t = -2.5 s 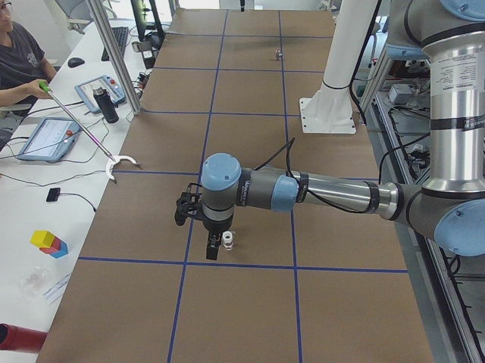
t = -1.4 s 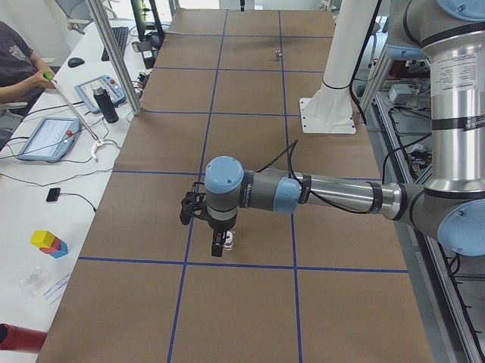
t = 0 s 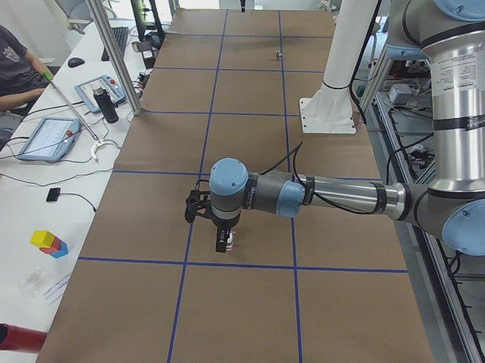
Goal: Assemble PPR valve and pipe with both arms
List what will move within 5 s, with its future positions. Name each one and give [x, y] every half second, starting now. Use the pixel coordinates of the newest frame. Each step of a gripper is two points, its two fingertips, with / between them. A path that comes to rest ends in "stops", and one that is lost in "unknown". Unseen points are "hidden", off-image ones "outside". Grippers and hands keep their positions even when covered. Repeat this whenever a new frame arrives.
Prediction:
white PPR valve: [228, 240] [228, 240] [228, 240] [228, 240] [228, 240] [228, 240] [228, 240] [227, 232] [225, 214] [223, 195] [224, 172]
robot's left gripper: [221, 247]/[226, 221] [227, 242]/[231, 217] [226, 245]/[231, 221] [225, 245]/[229, 222] [228, 242]/[233, 222] [226, 243]/[231, 224] [227, 244]/[231, 227] [227, 244]/[231, 229] [228, 241]/[230, 232] [223, 216]/[225, 208] [228, 156]/[228, 149]

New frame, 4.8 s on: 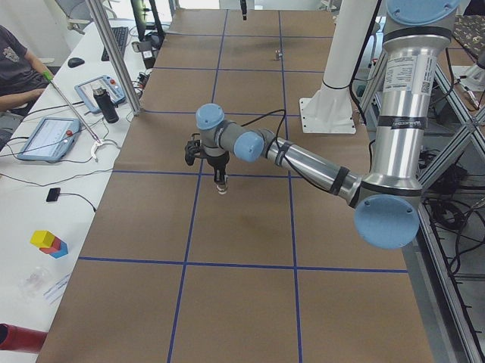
white PPR valve: [222, 185] [227, 156] [233, 128] [237, 107] [238, 106] [240, 106] stops
robot's left gripper: [222, 185]/[223, 177] [237, 129]/[236, 123] [237, 107]/[236, 102] [239, 103]/[237, 99] [241, 103]/[239, 98] [242, 103]/[240, 99] stops

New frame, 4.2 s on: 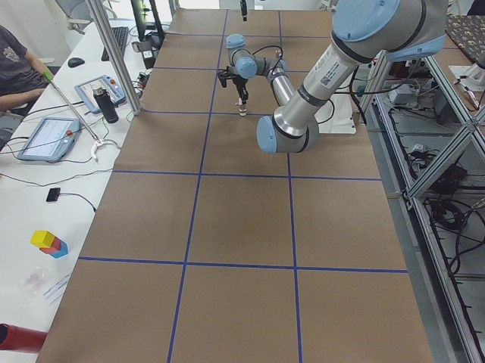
robot's left gripper: [244, 104]/[242, 100] [244, 104]/[242, 99] [245, 103]/[241, 95] [248, 105]/[244, 96] [250, 111]/[246, 101] stops
robot's right gripper: [245, 21]/[243, 16] [245, 21]/[244, 16] [245, 22]/[243, 16] [245, 33]/[243, 28] [257, 46]/[256, 40] [268, 50]/[267, 44] [275, 53]/[273, 47] [277, 54]/[275, 48] [278, 56]/[277, 50] stops

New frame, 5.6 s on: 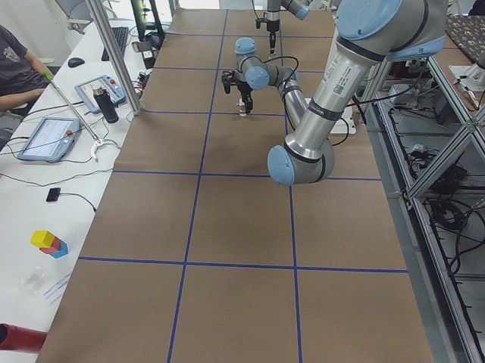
small metal pipe fitting: [272, 52] [258, 59] [249, 68] [243, 78] [239, 87] [242, 92] stops
robot's left gripper: [248, 113]/[244, 103] [244, 129]/[242, 118] [240, 146]/[240, 135] [235, 159]/[237, 147] [235, 172]/[238, 159] stops
robot's right gripper: [272, 53]/[272, 51] [257, 61]/[257, 59] [249, 69]/[250, 67] [242, 79]/[243, 77] [238, 87]/[239, 85] [241, 92]/[243, 90] stops

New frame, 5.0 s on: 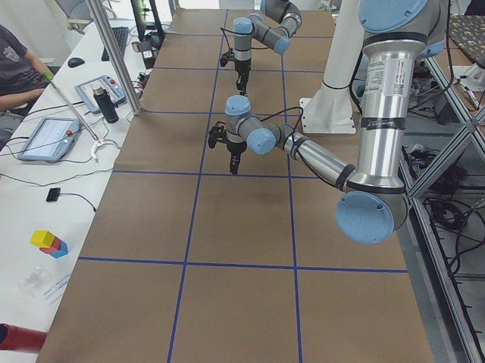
robot's right gripper: [242, 95]/[243, 92] [242, 95]/[243, 92] [242, 95]/[243, 92] [242, 95]/[244, 92] [243, 96]/[244, 93] [243, 97]/[244, 94] [243, 97]/[244, 94] [243, 97]/[244, 94] [242, 98]/[245, 92] [243, 91]/[247, 82] [247, 69]/[250, 61]

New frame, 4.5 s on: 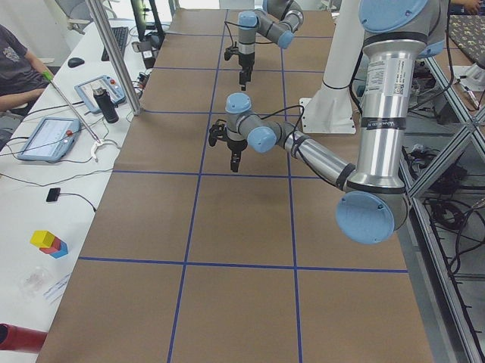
robot's left gripper: [235, 171]/[238, 158] [233, 175]/[236, 161] [228, 199]/[234, 183] [226, 230]/[235, 207] [228, 242]/[232, 216] [225, 250]/[230, 224] [226, 252]/[231, 226] [225, 253]/[230, 227] [225, 254]/[230, 229] [224, 252]/[229, 227] [225, 250]/[230, 225]
robot's right gripper: [243, 91]/[247, 82] [247, 69]/[250, 61] [245, 45]/[246, 38] [246, 22]/[245, 17] [249, 18]/[248, 13] [247, 18]/[247, 12] [246, 17]/[246, 12] [245, 16]/[245, 11] [245, 15]/[245, 9] [245, 12]/[245, 6] [245, 11]/[245, 5]

